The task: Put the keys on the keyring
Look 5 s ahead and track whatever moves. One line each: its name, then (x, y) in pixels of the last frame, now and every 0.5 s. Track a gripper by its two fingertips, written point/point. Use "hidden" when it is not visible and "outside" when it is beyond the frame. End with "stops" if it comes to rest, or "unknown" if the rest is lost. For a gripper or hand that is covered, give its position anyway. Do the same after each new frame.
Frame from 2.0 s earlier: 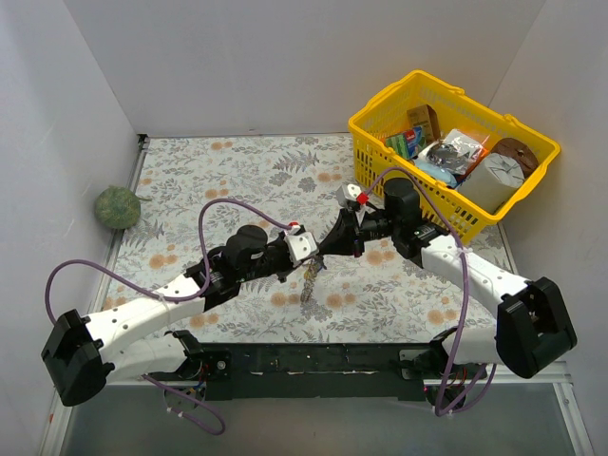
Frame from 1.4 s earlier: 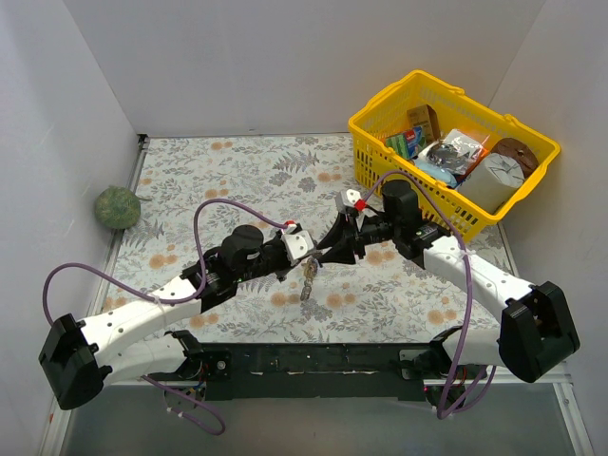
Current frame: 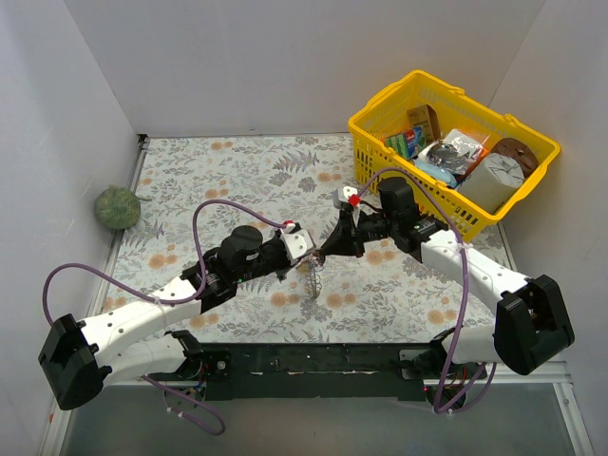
large metal keyring with keys: (314, 276) (314, 269) (312, 262) (311, 259) (311, 256) (315, 257) (317, 258) (312, 260) stops
robot's left gripper: (310, 250)/(311, 252) (311, 244)/(312, 246) (312, 240)/(313, 242) (313, 232)/(314, 234) (308, 234)/(310, 235) stops
robot's right gripper: (318, 251)/(318, 251) (318, 247)/(318, 247) (318, 240)/(318, 240) (317, 232)/(317, 232) (314, 232)/(314, 232) (318, 236)/(318, 236) (321, 237)/(321, 237) (318, 237)/(318, 237) stops

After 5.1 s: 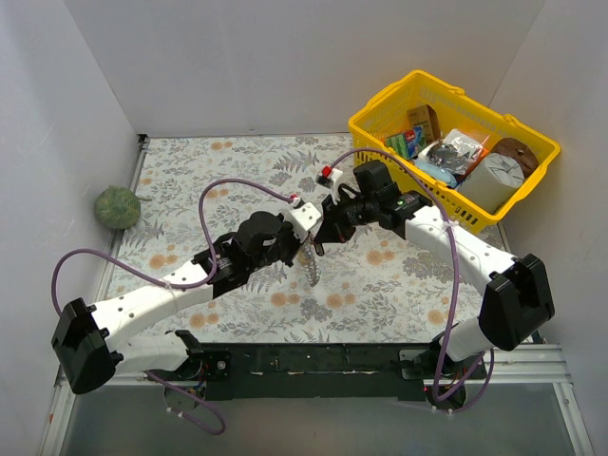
large metal keyring with keys: (310, 262) (315, 267) (320, 272) (323, 277) (323, 274) (323, 272) (332, 277) (335, 277) (333, 282) (336, 278) (336, 275)
robot's left gripper: (307, 237)/(308, 239) (309, 237)/(310, 239) (316, 246)/(317, 248) (323, 248)/(324, 251) (322, 247)/(323, 250) (320, 238)/(324, 247) (326, 253)/(329, 267) (336, 250)/(338, 261) (337, 251)/(338, 254) (335, 249)/(335, 252) (333, 249)/(333, 251)
robot's right gripper: (315, 239)/(315, 239) (322, 238)/(332, 217) (325, 255)/(323, 236) (323, 250)/(322, 240) (323, 245)/(323, 245) (323, 240)/(323, 240) (335, 249)/(335, 249) (336, 253)/(336, 253) (337, 254)/(337, 254) (337, 256)/(337, 246) (345, 249)/(343, 230)

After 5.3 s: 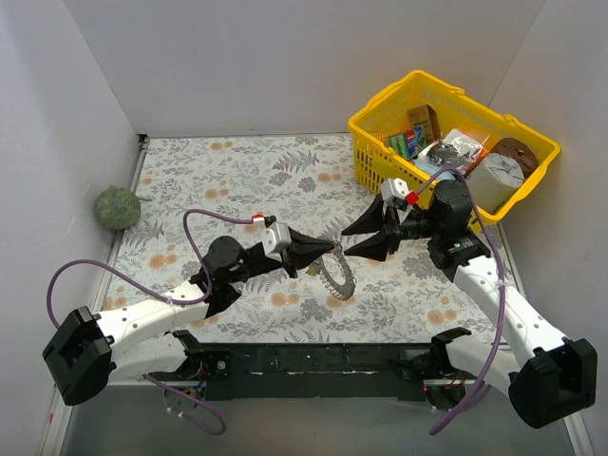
large metal keyring with keys: (336, 274) (333, 275) (336, 275) (335, 269) (328, 263) (323, 277) (326, 275) (328, 270) (329, 271) stops
robot's left gripper: (333, 242)/(334, 245) (335, 243)/(336, 246) (335, 244)/(336, 246) (331, 235)/(335, 245) (323, 226)/(328, 244) (331, 239)/(332, 251) (331, 248)/(331, 250) (327, 244)/(327, 247) stops
robot's right gripper: (344, 251)/(341, 233) (342, 249)/(340, 229) (337, 245)/(337, 245) (336, 239)/(336, 239) (336, 237)/(336, 237) (332, 250)/(332, 250) (332, 250)/(332, 250) (333, 247)/(332, 238) (337, 240)/(336, 226) (335, 242)/(332, 232) (333, 242)/(333, 242)

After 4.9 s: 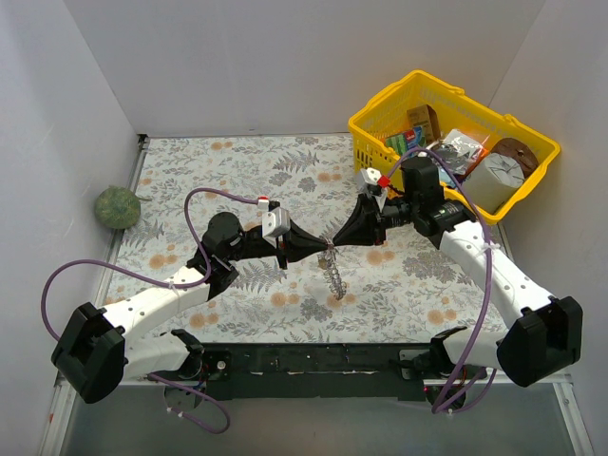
large metal keyring with keys: (333, 273) (330, 274) (325, 277) (323, 276) (321, 277) (319, 277) (315, 273) (316, 274) (319, 276) stops

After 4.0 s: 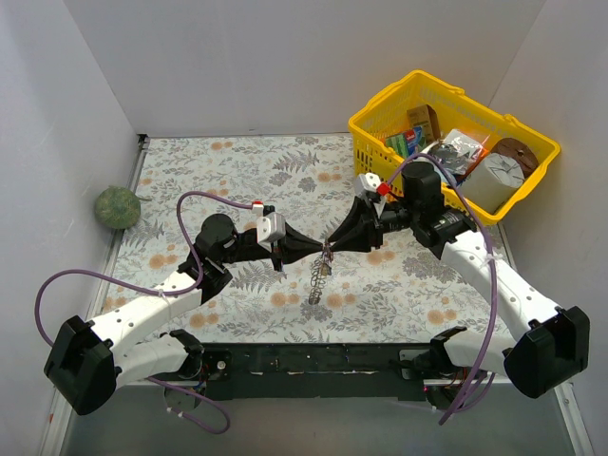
robot's right gripper: (329, 247)/(327, 241) (328, 245)/(328, 245) (329, 251)/(329, 251) (336, 256)/(334, 243) (332, 250)/(329, 238) (328, 245)/(328, 245) (329, 249)/(329, 249) (330, 251)/(330, 251) (335, 258)/(330, 245) (328, 253)/(327, 250) (328, 253)/(328, 253)

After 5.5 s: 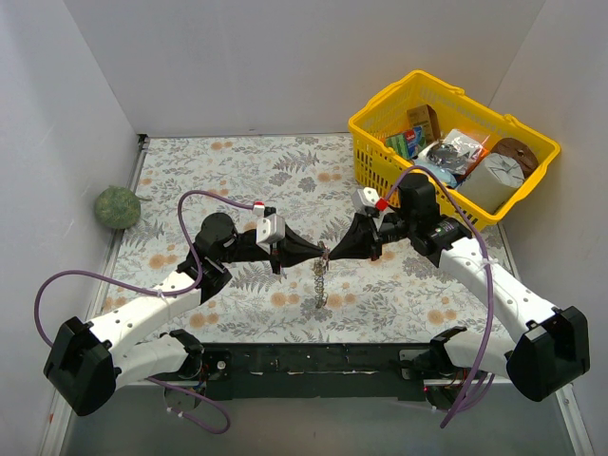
robot's left gripper: (323, 250)/(323, 253) (323, 250)/(324, 252) (323, 249)/(324, 252) (324, 248)/(324, 251) (323, 248)/(324, 250) (326, 232)/(326, 248) (327, 246)/(326, 259) (327, 250)/(326, 259) (328, 249)/(328, 252) (325, 251)/(325, 253) (343, 256)/(343, 258)
robot's right gripper: (329, 256)/(329, 256) (327, 254)/(327, 254) (334, 253)/(332, 236) (329, 257)/(327, 244) (323, 251)/(323, 251) (323, 242)/(323, 242) (328, 254)/(328, 254) (327, 253)/(327, 253) (327, 253)/(327, 253) (332, 256)/(333, 230) (338, 249)/(344, 220)

